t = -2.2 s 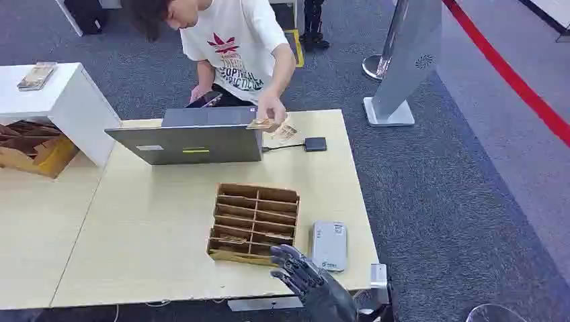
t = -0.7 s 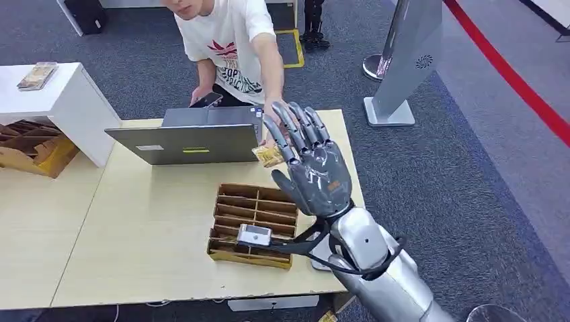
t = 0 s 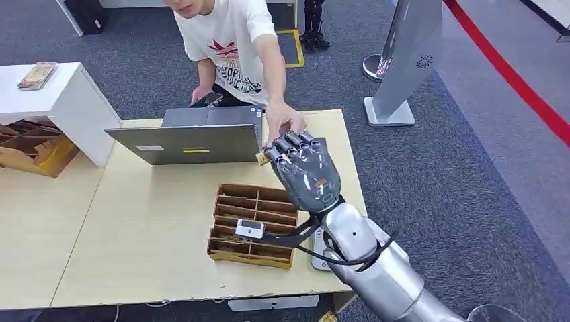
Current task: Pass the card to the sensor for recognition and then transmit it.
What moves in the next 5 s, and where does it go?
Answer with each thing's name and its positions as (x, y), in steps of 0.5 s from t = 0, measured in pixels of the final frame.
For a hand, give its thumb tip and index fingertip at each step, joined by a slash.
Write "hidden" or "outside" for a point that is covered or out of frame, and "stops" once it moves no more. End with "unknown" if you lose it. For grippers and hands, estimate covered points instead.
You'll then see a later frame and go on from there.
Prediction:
yellow printed card: (274, 155) (284, 158) (279, 161) (285, 166) (314, 178) (331, 198) (346, 216) (345, 226) (340, 231) (340, 236) (340, 239)
robot hand: (277, 164)/(266, 151) (279, 163)/(268, 152) (278, 163)/(270, 151) (298, 164)/(294, 153) (334, 174)/(331, 165) (345, 194)/(343, 185) (356, 214)/(354, 203) (355, 226)/(350, 212) (352, 230)/(346, 215) (353, 234)/(348, 220) (352, 236)/(348, 221)
human hand on the right: (269, 145)/(281, 145) (274, 142)/(287, 145) (270, 117)/(280, 125) (267, 124)/(275, 131) (269, 130)/(276, 136) (270, 130)/(276, 136) (272, 131)/(279, 137) stops

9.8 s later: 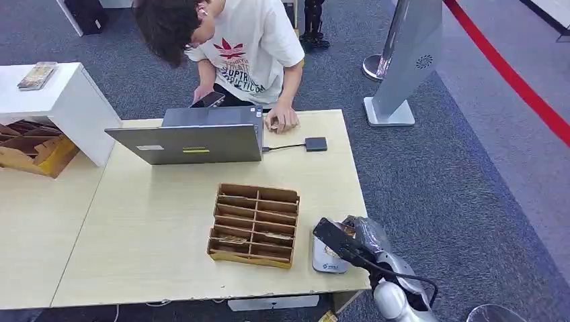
yellow printed card: (338, 241) (340, 237) (344, 213) (355, 186) (338, 161) (299, 125) (291, 102) (296, 97) (295, 106) (291, 115) (286, 117)
robot hand: (350, 236)/(345, 221) (353, 233)/(347, 219) (356, 213)/(352, 201) (371, 188)/(369, 179) (358, 163)/(354, 153) (311, 124)/(309, 111) (299, 102)/(299, 88) (300, 98)/(300, 85) (299, 104)/(295, 76) (284, 134)/(287, 86) (260, 176)/(280, 110)
human hand on the right: (268, 126)/(279, 132) (268, 126)/(279, 131) (274, 116)/(279, 122) (275, 113)/(280, 120) (275, 107)/(278, 116) (276, 103)/(278, 114) (284, 110)/(288, 120) (287, 106)/(292, 117) (286, 108)/(293, 119) (283, 111)/(291, 121) (281, 112)/(288, 121)

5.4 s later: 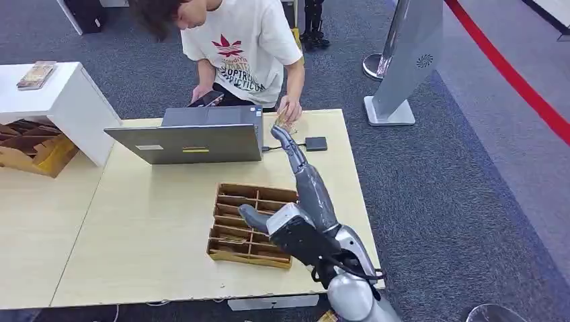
yellow printed card: (282, 119) (281, 124) (279, 128) (278, 130) (276, 129) (274, 129) (273, 129) (275, 128) (278, 127) (281, 125) (278, 130)
robot hand: (241, 209)/(273, 129) (249, 226)/(268, 156) (256, 244)/(263, 183) (262, 248)/(262, 200) (266, 244)/(263, 210) (270, 243)/(264, 217) (272, 245)/(267, 219) (275, 246)/(271, 221) (278, 246)/(274, 222) (281, 245)/(277, 223) (282, 245)/(278, 227)

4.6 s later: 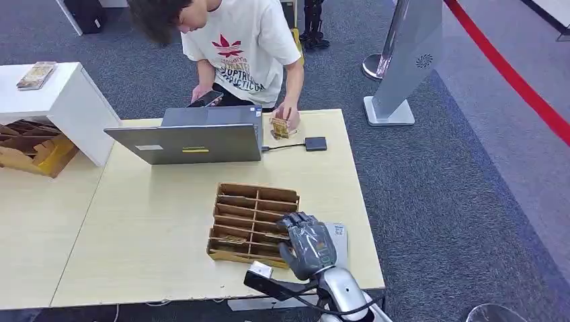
yellow printed card: (277, 238) (277, 238) (277, 237) (276, 237) (279, 222) (312, 175) (309, 141) (294, 112) (280, 98) hidden (280, 125)
robot hand: (281, 245)/(277, 224) (282, 245)/(277, 227) (279, 244)/(274, 228) (278, 241)/(275, 231) (278, 226)/(277, 218) (325, 180)/(326, 172) (318, 145)/(319, 136) (295, 115)/(296, 104) (277, 101)/(277, 85) (266, 117)/(252, 87) (224, 193)/(192, 166)
human hand on the right: (273, 117)/(285, 122) (275, 123)/(284, 129) (269, 128)/(279, 133) (247, 106)/(248, 116) (236, 103)/(235, 114) (233, 103)/(231, 115) (241, 100)/(246, 107) (252, 96)/(265, 98) (266, 95)/(279, 98) (274, 114)/(284, 120) (269, 122)/(285, 130)

